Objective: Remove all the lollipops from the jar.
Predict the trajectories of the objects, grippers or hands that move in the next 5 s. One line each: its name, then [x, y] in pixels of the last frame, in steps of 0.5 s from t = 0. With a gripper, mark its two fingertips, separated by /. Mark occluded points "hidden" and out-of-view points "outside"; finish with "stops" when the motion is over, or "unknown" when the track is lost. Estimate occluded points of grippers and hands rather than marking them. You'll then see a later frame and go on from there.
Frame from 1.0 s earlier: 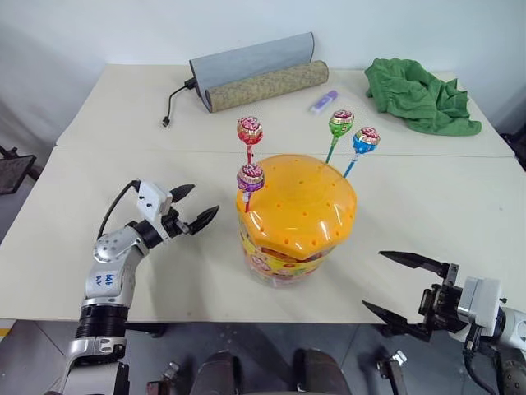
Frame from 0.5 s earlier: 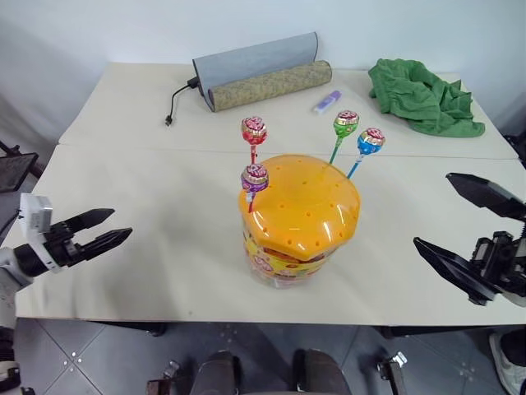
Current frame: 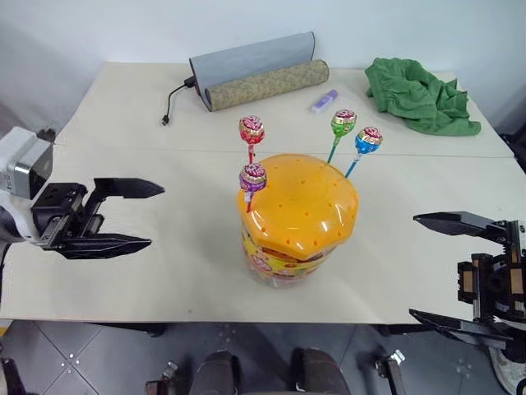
purple lollipop: [253, 185] [253, 185] [230, 166] [119, 103] [121, 163] [124, 223] [124, 235] stops
red lollipop: [252, 140] [252, 140] [252, 141] [250, 143] [250, 143] [250, 143] [256, 143] [246, 142] [261, 142] [249, 108] [157, 186]
left gripper: [164, 191]/[152, 242] [249, 179]/[246, 238] [238, 175]/[238, 189] [137, 102]/[141, 108] [167, 126]/[167, 141] [197, 151]/[193, 174] [254, 150]/[255, 160] [148, 113]/[151, 115] [233, 146]/[233, 163] [262, 116]/[265, 122] [168, 189]/[169, 192]
right gripper: [413, 217]/[408, 310] [416, 190]/[399, 266] [407, 201]/[390, 277] [405, 200]/[389, 280] [414, 190]/[397, 267] [423, 180]/[406, 253] [423, 177]/[402, 249] [415, 176]/[394, 249] [404, 182]/[389, 253] [404, 182]/[386, 252] [390, 191]/[380, 275]

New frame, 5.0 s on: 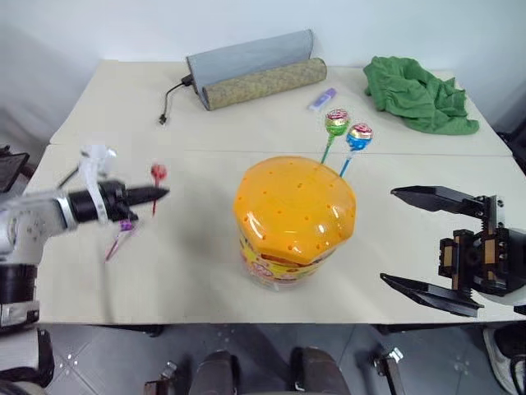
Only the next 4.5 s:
red lollipop: [157, 186] [153, 239] [178, 191] stops
blue lollipop: [364, 150] [364, 150] [364, 150] [362, 148] [459, 161] [464, 250] [451, 252] [441, 254] [442, 252] [444, 250]
green lollipop: [342, 133] [342, 133] [342, 133] [342, 133] [342, 133] [342, 133] [338, 134] [334, 136] [394, 184] [455, 233]
left gripper: [168, 189]/[169, 192] [157, 239]/[159, 241] [150, 178]/[156, 198] [181, 159]/[178, 192] [224, 185]/[219, 218] [221, 181]/[216, 216] [188, 188]/[187, 219] [162, 186]/[165, 214] [184, 193]/[184, 223] [206, 200]/[202, 232]
right gripper: [390, 191]/[380, 275] [384, 197]/[376, 259] [376, 143]/[348, 184] [346, 155]/[342, 163] [445, 165]/[442, 168] [460, 253]/[454, 258] [374, 186]/[367, 201] [304, 137]/[300, 151] [374, 184]/[370, 193] [443, 231]/[440, 235]

